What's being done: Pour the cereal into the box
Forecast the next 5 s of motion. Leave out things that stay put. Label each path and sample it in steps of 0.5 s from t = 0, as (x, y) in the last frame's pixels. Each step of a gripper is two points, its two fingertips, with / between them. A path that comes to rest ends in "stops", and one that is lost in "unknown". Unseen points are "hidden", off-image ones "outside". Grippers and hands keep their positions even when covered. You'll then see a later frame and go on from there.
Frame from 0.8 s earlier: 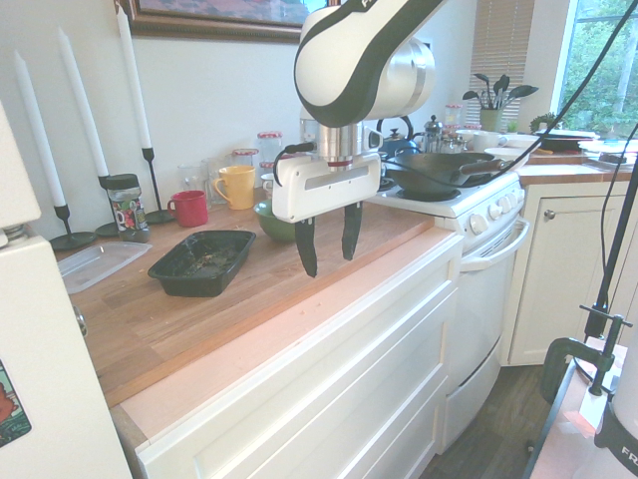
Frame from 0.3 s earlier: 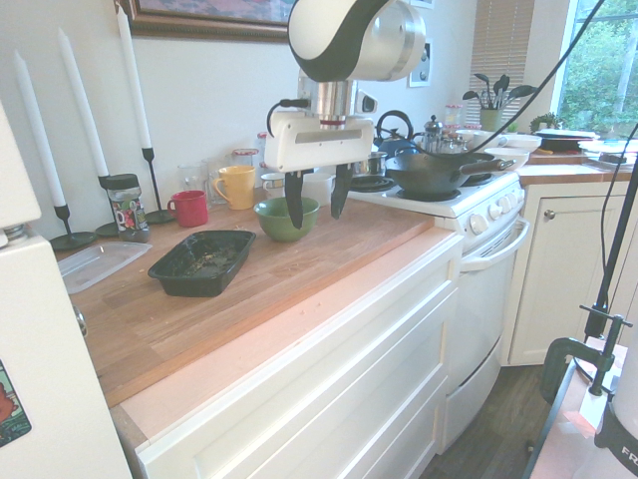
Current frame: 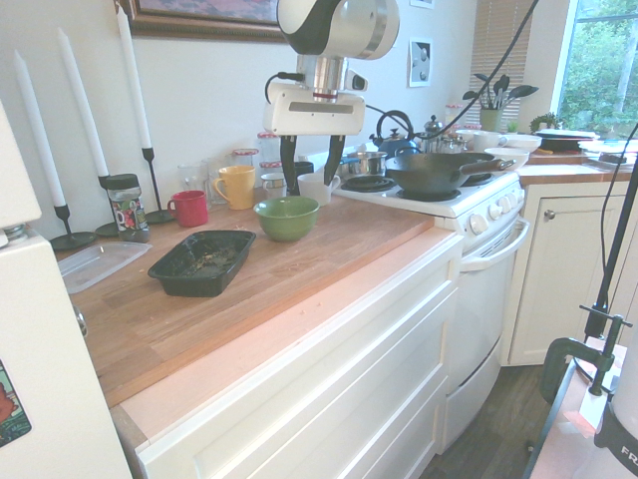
green bowl: (287, 219) (287, 219) (287, 219) (287, 219) (286, 217) (281, 212) (276, 207) (255, 207) (224, 212) stops
tan cereal: hidden hidden hidden hidden hidden hidden hidden hidden (228, 223) (226, 232) (223, 242)
robot gripper: (293, 188)/(327, 185) (294, 185)/(328, 190) (295, 197)/(324, 202) (297, 210)/(321, 215) (298, 218)/(317, 223) (297, 212)/(311, 216) (296, 205)/(304, 209) (278, 203)/(285, 205) (248, 204)/(256, 204) (244, 200)/(251, 199) (239, 196)/(246, 194)

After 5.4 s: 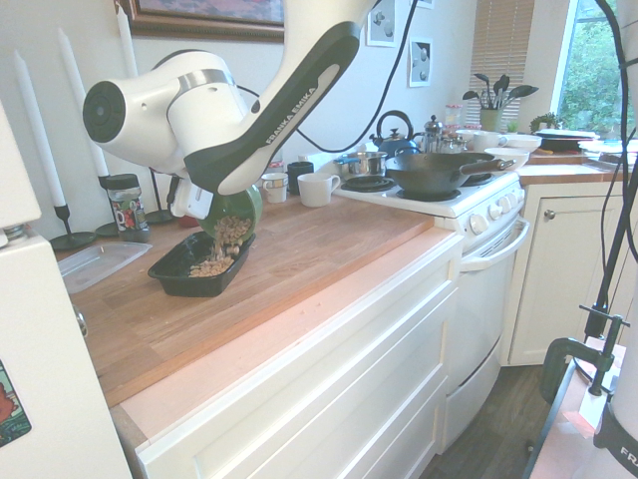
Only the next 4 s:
green bowl: (229, 211) (225, 203) (221, 195) (244, 191) (274, 189) (294, 197) (301, 206) (304, 211) (304, 211)
tan cereal: (221, 249) (216, 257) (211, 265) stops
robot gripper: (235, 194)/(241, 190) (232, 186)/(238, 182) (229, 179)/(235, 175) (259, 182)/(266, 181) (298, 187)/(305, 190) (312, 197)/(320, 204) (319, 206)/(327, 213) stops

